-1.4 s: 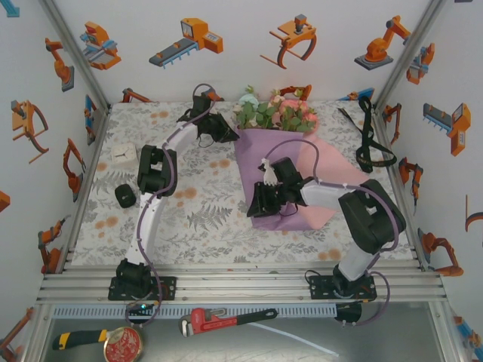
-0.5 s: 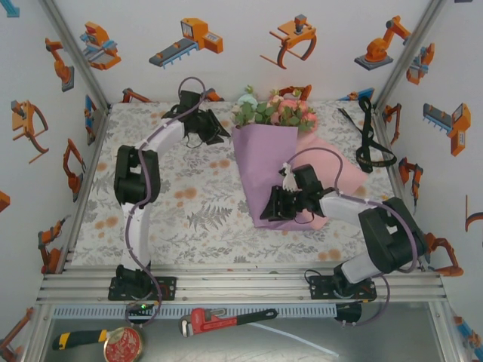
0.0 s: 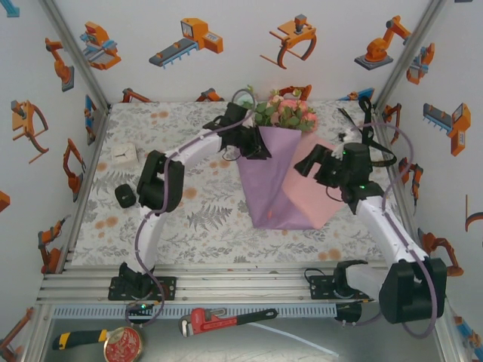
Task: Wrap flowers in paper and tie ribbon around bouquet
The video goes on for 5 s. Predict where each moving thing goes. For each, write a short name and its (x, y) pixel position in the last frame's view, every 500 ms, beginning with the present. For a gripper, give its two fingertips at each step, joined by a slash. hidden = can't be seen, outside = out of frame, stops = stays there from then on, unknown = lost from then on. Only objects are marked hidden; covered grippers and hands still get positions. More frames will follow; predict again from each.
purple and pink wrapping paper: (291, 178) (292, 179) (292, 179) (293, 180) (286, 180) (281, 180) (275, 176) (266, 172) (262, 171) stops
robot's left gripper: (263, 147)/(268, 145) (274, 162)/(278, 160) (275, 164)/(280, 162) (268, 161)/(272, 159) (261, 166)/(266, 164) (248, 167)/(254, 164) (265, 195)/(269, 193) (264, 191)/(268, 190) (262, 185)/(267, 183) (227, 149)/(232, 146) (246, 198)/(247, 197)
robot's right gripper: (305, 155)/(321, 164) (345, 176)/(361, 191) (329, 181)/(341, 195) (318, 193)/(326, 208) (309, 204)/(314, 211) (312, 196)/(312, 196) (301, 187)/(304, 189) (290, 178)/(290, 178) (273, 175)/(273, 175) (270, 170)/(270, 170) (258, 170)/(258, 170)

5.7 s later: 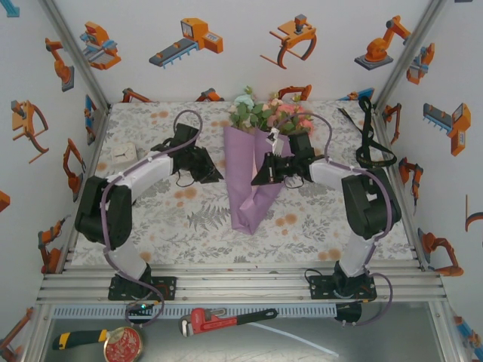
robot's left gripper: (213, 171)/(217, 168) (219, 178)/(223, 175) (234, 140)/(237, 136) (239, 155)/(242, 151) (238, 151)/(241, 147) (238, 150)/(241, 147) (236, 149)/(240, 146) (244, 168)/(254, 161) (252, 176)/(261, 170) (261, 174)/(261, 174) (252, 159)/(252, 159)
robot's right gripper: (252, 172)/(252, 172) (243, 181)/(245, 181) (240, 177)/(245, 178) (241, 175)/(245, 176) (243, 204)/(246, 203) (238, 206)/(242, 205) (259, 204)/(263, 203) (259, 205)/(264, 204) (258, 203)/(263, 202) (258, 200)/(265, 198) (267, 186)/(272, 185)

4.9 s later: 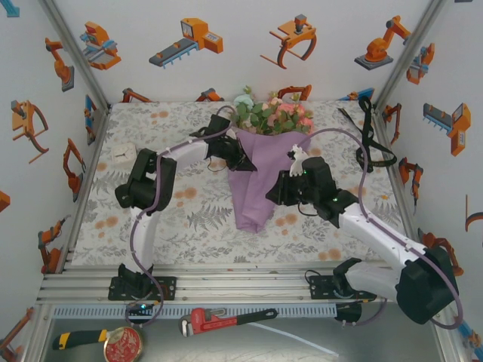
purple and pink wrapping paper: (263, 172) (263, 172) (261, 172) (260, 172) (259, 171) (257, 171) (255, 170) stops
robot's left gripper: (253, 161)/(253, 161) (249, 165)/(249, 165) (242, 162)/(243, 162) (238, 156)/(242, 153) (246, 177)/(248, 175) (236, 182)/(238, 181) (234, 182)/(236, 180) (231, 181)/(236, 178) (249, 186)/(254, 184) (241, 204)/(246, 204) (233, 217)/(237, 216)
robot's right gripper: (268, 183)/(275, 183) (254, 195)/(258, 195) (247, 201)/(251, 201) (245, 202)/(248, 202) (244, 201)/(248, 200) (257, 182)/(261, 183) (277, 160)/(281, 164) (299, 144)/(302, 148) (289, 145)/(293, 148) (277, 167)/(281, 170) (259, 194)/(263, 196)

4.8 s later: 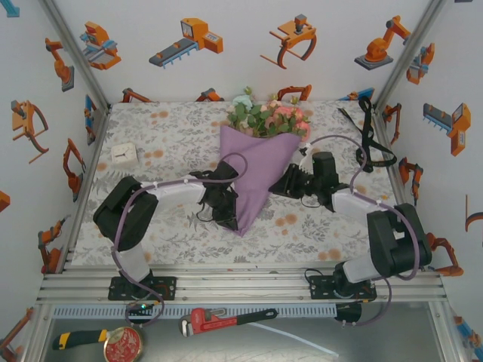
purple and pink wrapping paper: (253, 172) (253, 172) (253, 172) (253, 172) (252, 172) (251, 172) (256, 175) (269, 183) stops
robot's left gripper: (233, 217)/(237, 216) (233, 217)/(237, 216) (231, 218)/(234, 217) (231, 218)/(236, 217) (223, 153)/(235, 152) (214, 155)/(228, 149) (221, 165)/(233, 159) (240, 186)/(250, 183) (231, 167)/(241, 162) (228, 161)/(239, 156) (216, 154)/(234, 147)
robot's right gripper: (274, 178)/(278, 180) (251, 208)/(255, 209) (256, 205)/(259, 207) (258, 193)/(261, 194) (264, 164)/(273, 168) (255, 166)/(264, 169) (247, 162)/(256, 164) (261, 168)/(271, 169) (265, 162)/(275, 163) (280, 155)/(295, 156) (357, 129)/(372, 138)

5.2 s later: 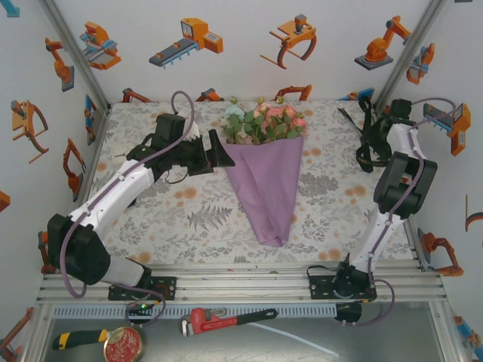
black lettered ribbon: (368, 140) (367, 141) (362, 143) (341, 150) (320, 157) (309, 158) (307, 153) (292, 159) (270, 170) (238, 200) (233, 201)
robot's left gripper: (209, 157)/(228, 149) (199, 160)/(219, 152) (200, 162)/(220, 153) (200, 162)/(220, 153) (210, 141)/(228, 133) (258, 127)/(270, 136) (282, 120)/(292, 123) (268, 120)/(268, 120) (214, 116)/(214, 116) (208, 156)/(208, 156) (183, 162)/(183, 162)
robot's right gripper: (374, 138)/(386, 149) (383, 150)/(388, 158) (376, 154)/(385, 166) (376, 151)/(376, 151) (302, 117)/(302, 117) (291, 100)/(291, 100) (286, 77)/(286, 77) (308, 73)/(308, 73) (306, 137)/(306, 137) (298, 191)/(313, 192) (285, 203)/(299, 193)

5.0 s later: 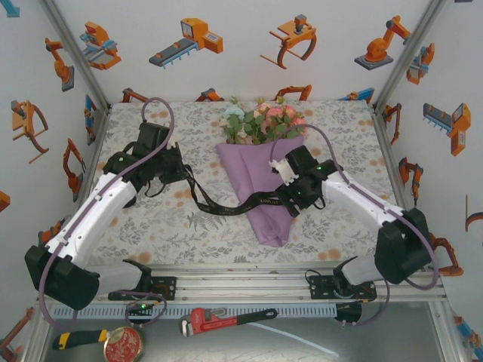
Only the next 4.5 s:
black lettered ribbon: (233, 201) (232, 204) (230, 207) (230, 209) (230, 208) (215, 205) (200, 203) (194, 204) (198, 210) (204, 210)
robot's left gripper: (182, 162)/(182, 162) (161, 169)/(162, 169) (174, 157)/(187, 152) (246, 174)/(255, 182) (259, 182)/(261, 184) (141, 124)/(141, 124) (122, 155)/(133, 142) (228, 161)/(241, 155) (246, 169)/(260, 166) (244, 172)/(258, 168)
robot's right gripper: (286, 203)/(299, 193) (294, 196)/(294, 196) (309, 205)/(309, 205) (308, 209)/(308, 209) (306, 207)/(306, 207) (307, 206)/(307, 206) (313, 210)/(313, 210) (322, 237)/(322, 237) (330, 248)/(330, 245) (335, 219)/(339, 212)

